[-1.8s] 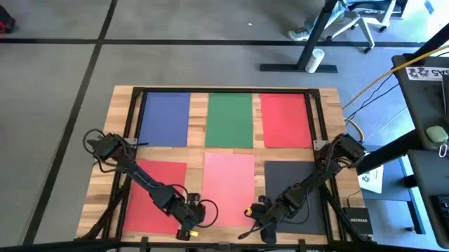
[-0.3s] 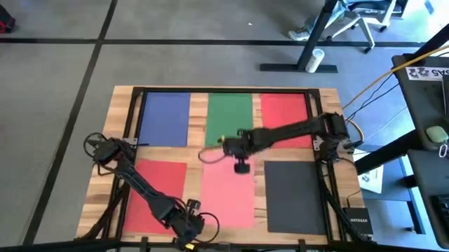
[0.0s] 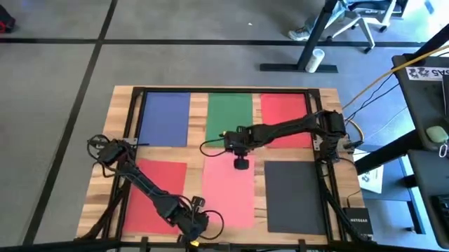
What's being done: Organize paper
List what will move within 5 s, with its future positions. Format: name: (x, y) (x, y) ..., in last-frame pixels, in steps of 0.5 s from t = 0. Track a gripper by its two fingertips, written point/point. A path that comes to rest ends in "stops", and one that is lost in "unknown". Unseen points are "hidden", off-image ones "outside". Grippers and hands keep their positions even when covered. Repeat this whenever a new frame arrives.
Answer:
pink paper sheet: (228, 190) (228, 190) (227, 194) (226, 196) (226, 199) stops
left gripper: (197, 226)/(201, 223) (196, 228)/(200, 225) (194, 225)/(198, 223) (190, 216)/(195, 211) (185, 206)/(191, 200) (181, 189)/(189, 181) (184, 168)/(191, 162) (184, 161)/(194, 161) (184, 165)/(197, 164) stops
right gripper: (229, 151)/(228, 148) (231, 154)/(230, 150) (230, 159)/(229, 155) (230, 161)/(230, 158) (231, 163)/(230, 160) (232, 164)/(232, 160) (238, 162)/(238, 158) stops

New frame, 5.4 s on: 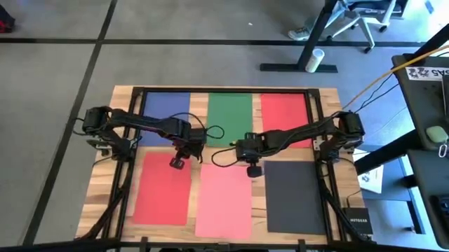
red paper sheet: (163, 188) (178, 172) (197, 163) (198, 163) (199, 161) (199, 160) (201, 157) (205, 150) stops
left gripper: (189, 158)/(201, 162) (192, 140)/(201, 139) (196, 131)/(201, 129) (196, 130)/(201, 128) (196, 131)/(201, 130) stops
right gripper: (238, 160)/(237, 157) (219, 151)/(219, 147) (212, 134)/(212, 131) (204, 138)/(205, 135) (206, 137)/(206, 134) (209, 138)/(209, 134) (210, 137)/(210, 134) (211, 134)/(211, 130) (208, 137)/(208, 133) (206, 134)/(206, 129) (205, 131)/(205, 126)

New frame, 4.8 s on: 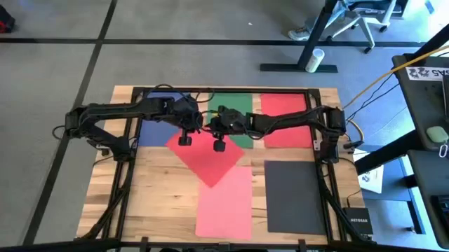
red paper sheet: (205, 150) (205, 150) (206, 150) (220, 145) (234, 139) (262, 128) (285, 119) stops
left gripper: (196, 132)/(201, 132) (196, 132)/(201, 132) (196, 132)/(201, 132) (197, 129)/(199, 127) stops
right gripper: (205, 131)/(205, 126) (204, 130)/(204, 127) (203, 130)/(203, 127) (217, 123)/(217, 121) (232, 117)/(232, 114) (258, 106)/(259, 104) (280, 97)/(281, 95) (285, 95)/(286, 93) (286, 94)/(288, 92) (290, 91)/(292, 89) (290, 91)/(293, 87)

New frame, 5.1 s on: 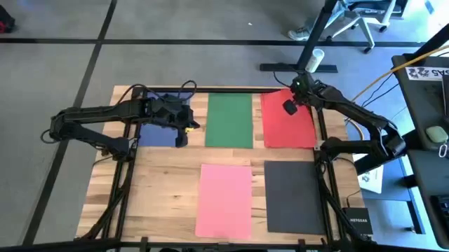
left gripper: (200, 127)/(199, 125) (200, 127)/(199, 125) (201, 128)/(200, 125) (202, 128)/(202, 125) (203, 128)/(202, 125) (203, 129)/(203, 126) (203, 129)/(203, 126) (203, 129)/(203, 126) (202, 132)/(203, 127) (197, 144)/(204, 133) (197, 144)/(204, 134)
right gripper: (290, 92)/(293, 87) (290, 95)/(295, 87) (275, 103)/(279, 95) (262, 107)/(266, 99) (254, 106)/(257, 100) (253, 106)/(256, 100) (256, 104)/(258, 99) (258, 103)/(260, 98) (259, 113)/(260, 108) (261, 137)/(261, 133) (265, 144)/(265, 141)

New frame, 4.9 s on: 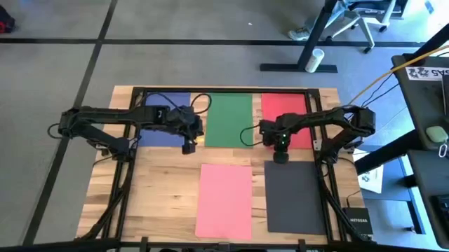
left gripper: (197, 144)/(204, 134) (197, 144)/(204, 134) (197, 144)/(204, 134) (197, 144)/(203, 134) (197, 144)/(203, 134) (196, 144)/(203, 134) (196, 144)/(203, 134) (196, 144)/(203, 134) (197, 145)/(204, 135) (199, 146)/(206, 136) (205, 151)/(208, 147)

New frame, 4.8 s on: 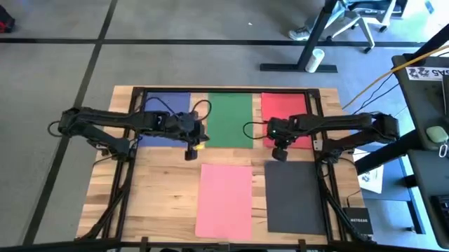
left gripper: (202, 146)/(209, 139) (204, 157)/(204, 155) (184, 156)/(184, 154) (166, 151)/(166, 149) (171, 143)/(171, 141) (172, 141)/(172, 139) stops
right gripper: (267, 139)/(267, 135) (264, 144)/(264, 141) (260, 148)/(260, 146) (268, 137)/(268, 135) (275, 134)/(275, 132) (275, 133)/(275, 131) (275, 132)/(275, 130) (277, 132)/(277, 131) stops

